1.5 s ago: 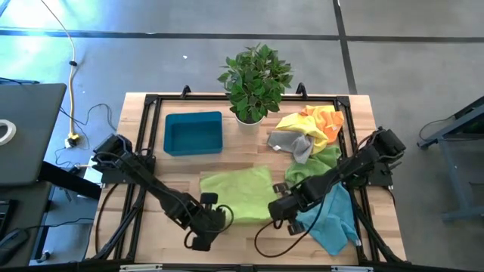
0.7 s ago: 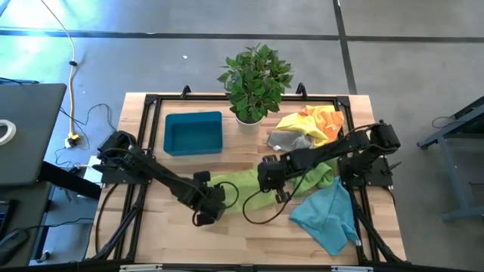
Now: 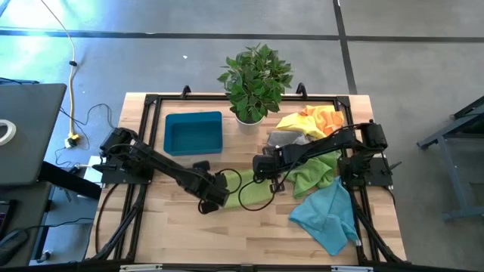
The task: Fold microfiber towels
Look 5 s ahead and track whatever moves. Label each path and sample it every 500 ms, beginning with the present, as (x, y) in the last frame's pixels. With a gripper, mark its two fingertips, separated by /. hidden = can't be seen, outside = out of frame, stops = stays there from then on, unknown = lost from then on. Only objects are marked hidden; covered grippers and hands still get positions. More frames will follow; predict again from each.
robot's left gripper: (210, 186)/(210, 186) (210, 182)/(210, 183) (210, 182)/(210, 182) (203, 176)/(205, 181) (203, 186)/(206, 192) (208, 189)/(210, 194) (202, 193)/(205, 198) (208, 199)/(211, 204) stops
robot's right gripper: (267, 173)/(267, 173) (267, 173)/(267, 171) (272, 170)/(271, 165) (264, 176)/(265, 171) (266, 175)/(268, 171) (264, 182)/(266, 178) (265, 182)/(267, 178) (267, 176)/(269, 172) (267, 183)/(274, 178) stops

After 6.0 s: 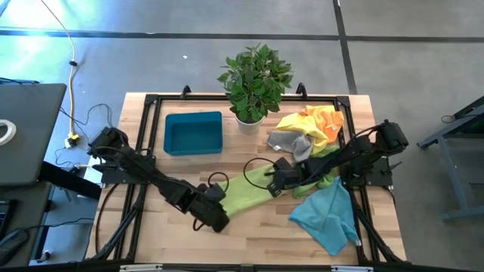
light green towel: (246, 190) (248, 188) (242, 193) (238, 195) (236, 195) (236, 195) (236, 194) (236, 191) (236, 189) (235, 190) (228, 190)
robot's left gripper: (223, 207)/(226, 212) (219, 195)/(220, 202) (196, 182)/(197, 189) (190, 180)/(191, 188) (191, 179)/(191, 186) (191, 179)/(191, 186) (190, 179)/(191, 186) (190, 178)/(191, 185) (190, 178)/(191, 185) (185, 182)/(185, 190) (179, 175)/(179, 183)
robot's right gripper: (276, 180)/(276, 180) (276, 172)/(276, 172) (249, 182)/(249, 182) (233, 195)/(233, 195) (230, 200)/(231, 199) (222, 200)/(228, 195) (222, 207)/(228, 201) (228, 203)/(233, 196) (232, 199)/(232, 199) (225, 201)/(225, 201) (224, 195)/(224, 195)

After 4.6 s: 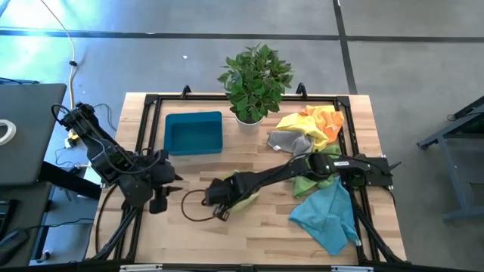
light green towel: (235, 190) (227, 190) (219, 187) (216, 184) (216, 184) (215, 184) (213, 183) (204, 171) (199, 125) (200, 117) (201, 108)
robot's left gripper: (182, 180)/(182, 188) (181, 175)/(181, 183) (198, 179)/(197, 192) (210, 181)/(208, 195) (211, 181)/(208, 195) (209, 185)/(208, 189) (207, 188)/(207, 188) (200, 167)/(200, 167) (191, 120)/(191, 120) (197, 100)/(197, 100) (198, 94)/(198, 94)
robot's right gripper: (227, 200)/(227, 200) (223, 193)/(223, 193) (216, 190)/(216, 190) (212, 190)/(212, 190) (211, 192)/(211, 192) (209, 191)/(209, 191) (214, 192)/(216, 184) (248, 172)/(250, 164) (273, 159)/(275, 151) (286, 158)/(290, 152) (283, 160)/(288, 154)

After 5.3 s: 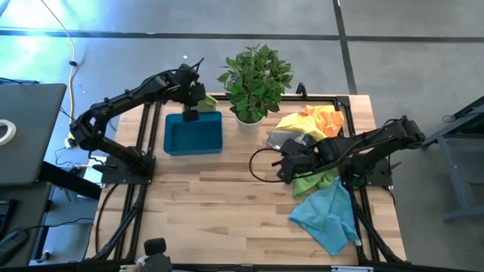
light green towel: (201, 104) (201, 116) (198, 129) (197, 133) stops
robot's left gripper: (199, 101)/(199, 102) (195, 124)/(195, 125) (196, 137)/(196, 137) (193, 138)/(193, 142) (199, 127)/(201, 135) (212, 150)/(214, 157) (212, 164)/(213, 172) stops
robot's right gripper: (283, 160)/(287, 154) (283, 160)/(287, 154) (283, 160)/(287, 154) (283, 161)/(287, 155) (284, 165)/(288, 160) (297, 183)/(303, 180) (300, 197)/(302, 190) (301, 192)/(302, 186) (301, 191)/(301, 184) (296, 187)/(296, 186) (274, 183)/(274, 183)

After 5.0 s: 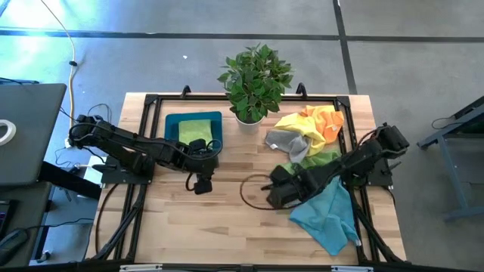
darker green towel: (308, 172) (296, 173) (284, 174) (280, 175) (279, 175) (276, 174) (266, 169) (261, 168) stops
robot's left gripper: (213, 165)/(214, 173) (232, 160)/(233, 169) (243, 160)/(245, 169) (247, 154)/(250, 162) (242, 165)/(244, 173) (242, 166)/(244, 174) (240, 161)/(243, 169) (229, 145)/(233, 151) (235, 166)/(238, 174) (241, 159)/(244, 167) (242, 157)/(245, 165)
robot's right gripper: (274, 183)/(274, 183) (257, 163)/(257, 163) (249, 154)/(249, 154) (250, 156)/(250, 156) (253, 161)/(253, 161) (245, 160)/(245, 160) (239, 150)/(239, 150) (237, 152)/(237, 152) (249, 150)/(249, 150) (245, 158)/(245, 158) (243, 164)/(243, 164)

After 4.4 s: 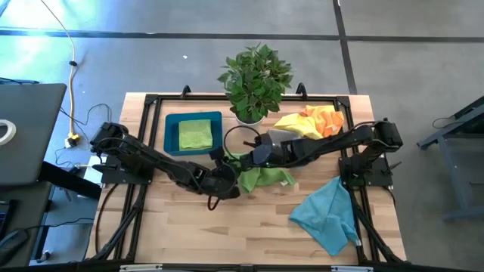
darker green towel: (259, 170) (260, 171) (260, 171) (260, 171) (260, 171) (259, 171) (257, 171) (252, 172) (245, 172) (241, 170) (241, 170)
robot's left gripper: (239, 160)/(242, 168) (243, 157)/(247, 165) (237, 156)/(241, 164) (239, 160)/(242, 168) (237, 154)/(241, 162) (239, 161)/(241, 166) (239, 167)/(239, 167) (233, 174)/(233, 174) (212, 148)/(212, 148) stops
robot's right gripper: (245, 157)/(246, 157) (243, 162)/(243, 162) (244, 165)/(244, 165) (245, 165)/(245, 165) (245, 164)/(245, 164) (243, 163)/(243, 163) (243, 164)/(243, 164) (242, 169)/(245, 164) (242, 184)/(244, 179) (235, 188)/(238, 183) (230, 187)/(233, 183)

